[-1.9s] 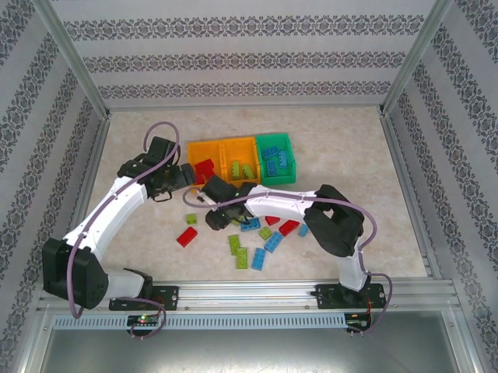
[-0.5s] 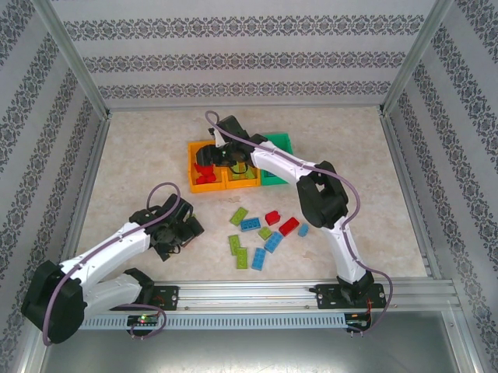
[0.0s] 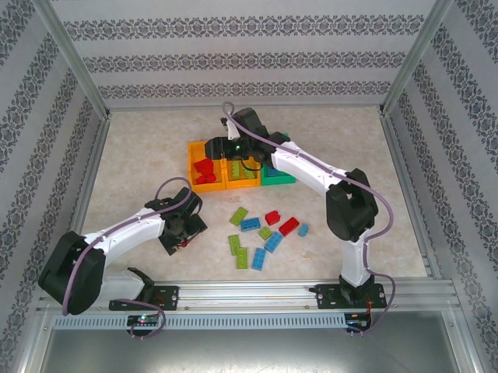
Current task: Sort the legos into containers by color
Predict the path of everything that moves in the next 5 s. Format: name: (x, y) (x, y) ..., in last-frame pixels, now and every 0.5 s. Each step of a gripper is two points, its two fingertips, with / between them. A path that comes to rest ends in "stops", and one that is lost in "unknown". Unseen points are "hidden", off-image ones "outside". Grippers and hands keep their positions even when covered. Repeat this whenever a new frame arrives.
long red brick: (187, 237) (187, 237) (187, 239) hidden hidden (206, 161) (205, 164) (205, 163) (206, 159) stops
small red brick: (272, 218) (272, 218) (272, 218) (272, 218) (272, 218) (272, 218) (272, 218) hidden hidden hidden (213, 169)
robot's left gripper: (178, 246)/(199, 231) (178, 246)/(197, 234) (179, 245)/(195, 236) (194, 209)/(211, 201) (193, 173)/(209, 167) (200, 161)/(219, 155) (195, 164)/(217, 156) (188, 166)/(211, 157) (173, 189)/(198, 179) (165, 216)/(190, 205) (175, 223)/(201, 214)
robot's right gripper: (207, 151)/(222, 152) (224, 154)/(239, 155) (256, 169)/(272, 170) (266, 195)/(283, 193) (263, 212)/(280, 206) (263, 215)/(280, 210) (267, 222)/(281, 217) (270, 221)/(279, 217) (235, 182)/(243, 180) (208, 164)/(216, 165) (203, 163)/(217, 165)

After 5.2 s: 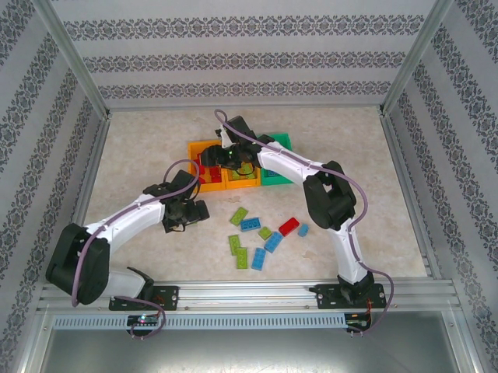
small square green brick: hidden hidden (195, 216) hidden hidden hidden hidden (247, 154) stops
robot's left gripper: (178, 225)/(202, 216) (183, 225)/(202, 220) (191, 217)/(200, 214) (215, 184)/(223, 183) (236, 160)/(247, 159) (228, 161)/(250, 159) (220, 166)/(244, 164) (216, 169)/(241, 167) (206, 182)/(231, 181) (213, 208)/(237, 209) (225, 230)/(249, 232)
robot's right gripper: (203, 163)/(217, 165) (221, 164)/(236, 166) (260, 185)/(277, 187) (274, 200)/(291, 202) (264, 209)/(284, 208) (241, 225)/(266, 219) (240, 228)/(264, 222) (247, 226)/(263, 221) (264, 183)/(281, 184) (267, 156)/(282, 158) (264, 152)/(284, 156)

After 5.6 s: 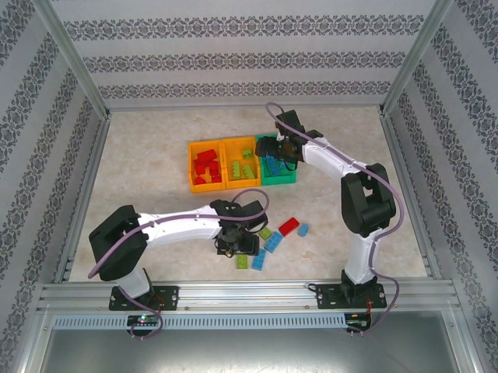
long green brick: (242, 258) (242, 258) (242, 257) (240, 250) (236, 223) (237, 163) (238, 152) (240, 156) stops
robot's left gripper: (231, 252)/(251, 253) (231, 259)/(249, 260) (236, 258)/(247, 259) (235, 250)/(244, 251) (230, 228)/(239, 228) (230, 160)/(238, 160) (233, 150)/(242, 149) (232, 156)/(244, 155) (226, 155)/(241, 154) (221, 163)/(236, 163) (225, 194)/(240, 197)
robot's right gripper: (261, 151)/(282, 155) (265, 151)/(285, 156) (268, 151)/(289, 156) (273, 157)/(294, 161) (291, 191)/(314, 194) (299, 214)/(319, 219) (298, 224)/(316, 230) (299, 226)/(315, 231) (303, 228)/(313, 231) (305, 217)/(312, 219) (290, 166)/(297, 167)

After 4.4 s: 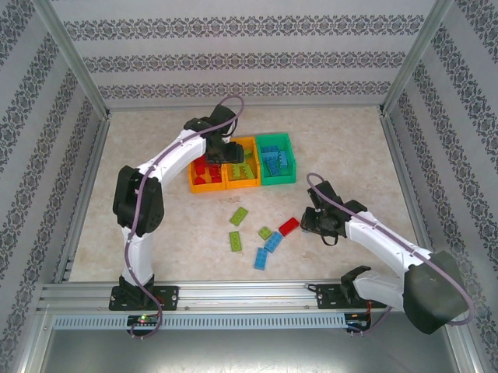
small blue brick: (305, 228) hidden hidden (268, 160) (268, 160) (268, 160) (268, 160) hidden hidden (268, 160) (268, 160)
long blue brick: (261, 259) (261, 259) (261, 259) (261, 259) (261, 259) (257, 257) (255, 231) (263, 182) (270, 157) (277, 163) (278, 165)
robot's left gripper: (222, 161)/(238, 160) (221, 183)/(237, 184) (236, 226)/(252, 232) (248, 244)/(267, 251) (254, 251)/(271, 257) (255, 254)/(264, 258) (252, 232)/(260, 235) (267, 168)/(275, 169) (267, 155)/(275, 155) (268, 155)/(281, 154) (263, 157)/(278, 155)
robot's right gripper: (306, 224)/(313, 226) (296, 177)/(302, 179) (277, 151)/(284, 152) (271, 147)/(285, 150) (277, 146)/(293, 150) (281, 149)/(297, 153) (287, 158)/(304, 162) (298, 193)/(315, 197) (286, 219)/(303, 222) (274, 236)/(290, 238) (265, 244)/(282, 245)

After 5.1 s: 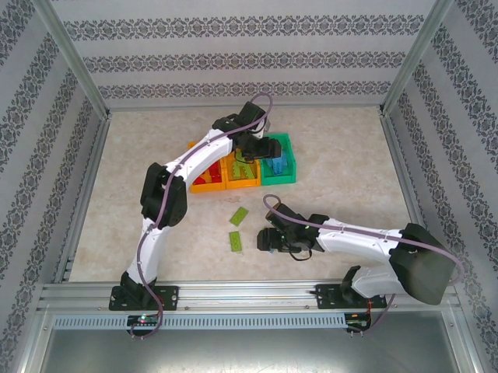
long blue brick: (273, 242) hidden hidden hidden hidden (270, 151) stops
robot's left gripper: (261, 157)/(277, 155) (256, 161)/(272, 160) (251, 164)/(267, 163) (237, 176)/(253, 176) (233, 196)/(250, 197) (252, 220)/(269, 226) (254, 229)/(271, 237) (256, 230)/(268, 236) (256, 227)/(263, 231) (241, 155)/(249, 156) (236, 159)/(244, 160)
robot's right gripper: (262, 244)/(281, 245) (267, 244)/(280, 245) (278, 242)/(286, 242) (287, 182)/(295, 183) (274, 165)/(281, 166) (270, 148)/(277, 150) (267, 149)/(281, 152) (269, 144)/(286, 148) (291, 160)/(309, 166) (298, 198)/(318, 202) (297, 225)/(315, 235)

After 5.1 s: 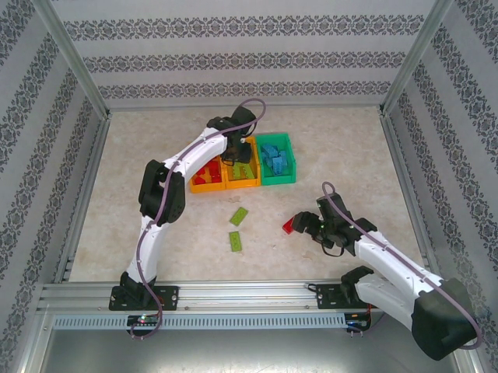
long red brick: (293, 224) (294, 225) (296, 226) (298, 227) (284, 211) (255, 170) (227, 144) (209, 155) (203, 165) stops
robot's left gripper: (234, 158)/(243, 159) (230, 157)/(247, 159) (220, 155)/(246, 158) (211, 162)/(238, 166) (201, 177)/(228, 181) (201, 201)/(227, 205) (189, 209)/(215, 211) (179, 209)/(206, 208) (180, 210)/(207, 209) (211, 207)/(235, 215) (229, 210)/(246, 220)
robot's right gripper: (296, 225)/(314, 235) (292, 223)/(311, 233) (289, 222)/(306, 230) (295, 225)/(304, 228) (284, 218)/(290, 219) (245, 155)/(250, 156) (224, 142)/(228, 143) (203, 148)/(210, 151) (198, 149)/(213, 154) (247, 153)/(266, 160) (298, 170)/(318, 182)

